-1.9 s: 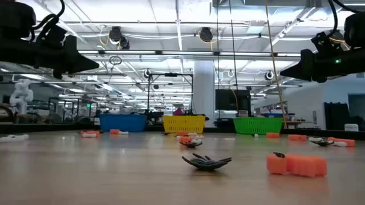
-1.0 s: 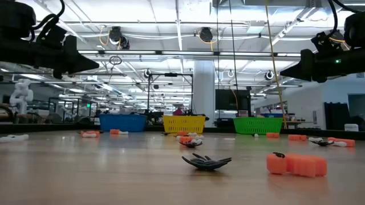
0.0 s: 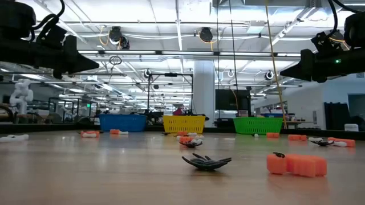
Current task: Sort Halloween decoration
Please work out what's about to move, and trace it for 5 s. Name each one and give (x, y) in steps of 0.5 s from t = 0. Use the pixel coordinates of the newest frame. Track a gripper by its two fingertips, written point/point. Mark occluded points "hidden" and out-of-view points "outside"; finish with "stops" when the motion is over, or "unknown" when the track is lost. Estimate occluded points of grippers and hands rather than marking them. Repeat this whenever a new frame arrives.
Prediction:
orange foam pumpkin: (273, 136) (273, 136) (273, 136) (273, 136) (273, 136) (273, 136) (273, 136) (273, 136) (273, 136) (260, 127) (222, 108)
robot's right gripper: (282, 79)/(282, 79) (282, 79)/(282, 79) (281, 74)/(281, 74) (274, 55)/(274, 55) (256, 80)/(256, 80) (254, 110)/(254, 110) (270, 126)/(273, 127) (265, 130)/(271, 131) (271, 140)/(275, 139) (264, 129)/(265, 129) (211, 103)/(212, 103)

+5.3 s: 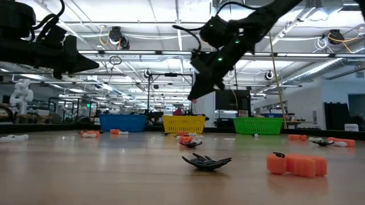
orange foam pumpkin: (193, 100) (182, 111) hidden hidden hidden hidden hidden hidden hidden hidden hidden
black toy spider: (98, 132) (98, 132) (98, 132) (98, 132) (98, 132) (98, 132) (98, 132) (98, 132) (98, 132) (102, 127) (113, 115)
robot's left gripper: (99, 65)/(99, 65) (99, 65)/(99, 65) (99, 66)/(99, 65) (99, 65)/(99, 65) (99, 64)/(99, 64) (103, 52)/(103, 52) (114, 83)/(114, 83) (101, 112)/(101, 112) (100, 128)/(101, 128) (97, 134)/(98, 135) (99, 130)/(99, 130)
robot's right gripper: (188, 99)/(189, 100) (182, 112)/(183, 112) (191, 129)/(192, 129) (186, 106)/(188, 106) (183, 99)/(183, 99) (208, 86)/(208, 86) (210, 84)/(210, 84) (211, 87)/(211, 87) (210, 88)/(210, 88) stops

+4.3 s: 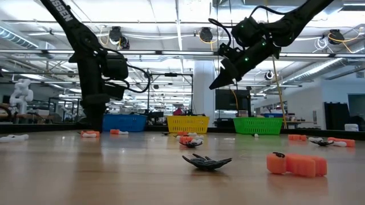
black toy spider: (98, 132) (108, 120) (119, 108) (125, 101) hidden hidden hidden hidden hidden hidden hidden
robot's left gripper: (97, 134)/(98, 134) (97, 134)/(98, 134) (110, 116)/(110, 116) (129, 105)/(130, 105) (125, 125)/(126, 125) (123, 126)/(126, 127) (136, 112)/(136, 112) (144, 104)/(144, 104) (144, 92)/(144, 92) (137, 97)/(137, 97) (131, 99)/(131, 99)
robot's right gripper: (210, 88)/(210, 88) (208, 88)/(208, 88) (208, 88)/(208, 88) (206, 87)/(206, 87) (207, 88)/(207, 88) (207, 88)/(207, 88) (207, 88)/(207, 88) (199, 95)/(200, 96) (198, 118)/(198, 119) (196, 131)/(195, 130) (192, 137)/(192, 137)

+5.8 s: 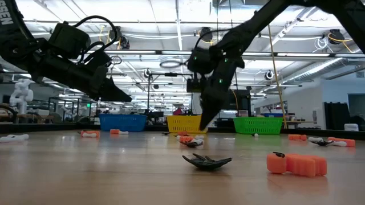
white toy bone: (202, 129) (216, 93) hidden hidden hidden hidden hidden hidden hidden hidden hidden
white toy bone: (18, 137) (18, 137) (18, 137) (18, 137) (18, 137) (18, 137) (18, 137) (18, 137) (18, 137) (17, 137) (47, 126)
robot's left gripper: (131, 99)/(131, 99) (131, 100)/(131, 100) (131, 102)/(131, 101) (138, 103)/(138, 103) (141, 97)/(141, 97) (85, 88)/(85, 88) (30, 93)/(29, 92) (24, 128)/(20, 128) (21, 140)/(17, 142) (16, 142)/(16, 142) (51, 126)/(51, 126)
robot's right gripper: (201, 127)/(201, 127) (215, 94)/(215, 94) (244, 117)/(244, 117) (248, 131)/(249, 131) (242, 104)/(245, 104) (219, 89)/(219, 90) (208, 86)/(208, 86) stops

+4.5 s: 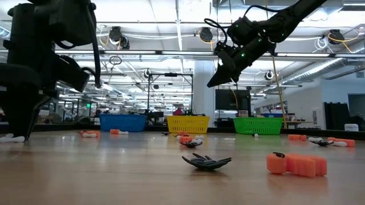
white toy bone: (17, 137) (47, 126) (110, 111) (174, 95) (225, 83) hidden hidden hidden hidden hidden hidden
robot's left gripper: (16, 142)/(16, 142) (51, 126)/(51, 126) (139, 105)/(139, 105) (200, 81)/(200, 81) (235, 81)/(235, 81) (247, 95)/(247, 95) (250, 107)/(250, 107) (246, 111)/(246, 111) (246, 111)/(246, 111) (244, 112)/(245, 112) (243, 112)/(245, 112)
robot's right gripper: (208, 86)/(208, 86) (208, 86)/(208, 86) (216, 88)/(216, 88) (239, 73)/(239, 73) (250, 61)/(250, 61) stops

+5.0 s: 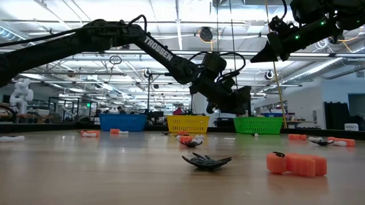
orange foam pumpkin: (297, 138) (297, 138) (297, 138) (297, 138) (297, 138) (297, 138) (297, 138) (269, 122) (241, 106) (213, 91) (202, 117)
robot's left gripper: (243, 112)/(245, 112) (253, 101)/(253, 101) (263, 105)/(263, 105) (247, 93)/(247, 93) (203, 88)/(203, 88) (164, 90)/(164, 90) (150, 100)/(150, 100) (147, 103)/(147, 103) (130, 94)/(130, 94) stops
robot's right gripper: (250, 61)/(250, 61) (251, 61)/(251, 61) (251, 62)/(251, 62) (252, 66)/(252, 66) (261, 85)/(261, 85) (288, 112)/(289, 113) (300, 132)/(301, 132) (295, 141)/(295, 140) (266, 115)/(266, 115) (209, 88)/(209, 88) (191, 108)/(191, 108)

